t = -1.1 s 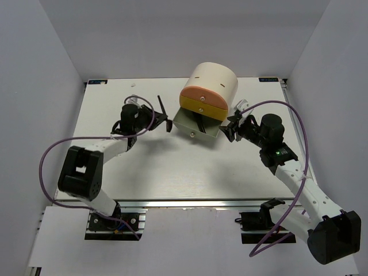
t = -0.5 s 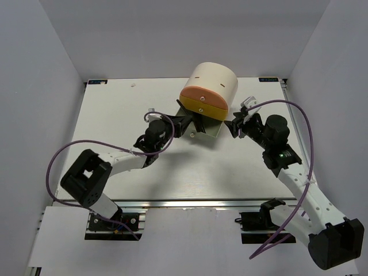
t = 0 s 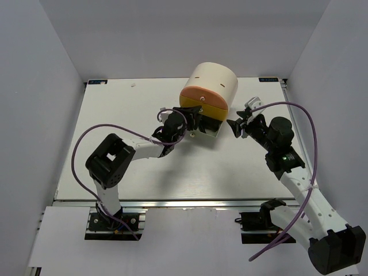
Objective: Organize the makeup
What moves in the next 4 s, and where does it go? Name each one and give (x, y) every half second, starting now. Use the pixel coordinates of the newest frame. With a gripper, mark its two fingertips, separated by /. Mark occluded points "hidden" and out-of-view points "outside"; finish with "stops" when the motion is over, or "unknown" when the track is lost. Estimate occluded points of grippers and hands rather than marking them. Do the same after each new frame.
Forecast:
gray-green drawer: (198, 124) (198, 124) (198, 124) (203, 119) (205, 116) stops
robot's left gripper: (201, 114)/(200, 106) (185, 114)/(185, 112) (186, 148)/(187, 146) (199, 131)/(201, 127) (199, 125)/(200, 122) (192, 132)/(194, 129) (199, 119)/(201, 116) (183, 128)/(191, 117) (162, 111)/(175, 111)
robot's right gripper: (227, 119)/(236, 112) (216, 111)/(230, 98) (211, 95)/(224, 83) (215, 95)/(228, 83) (217, 100)/(231, 88) (223, 110)/(239, 97) (225, 112)/(241, 99) (225, 114)/(241, 103) (230, 108)/(248, 103)

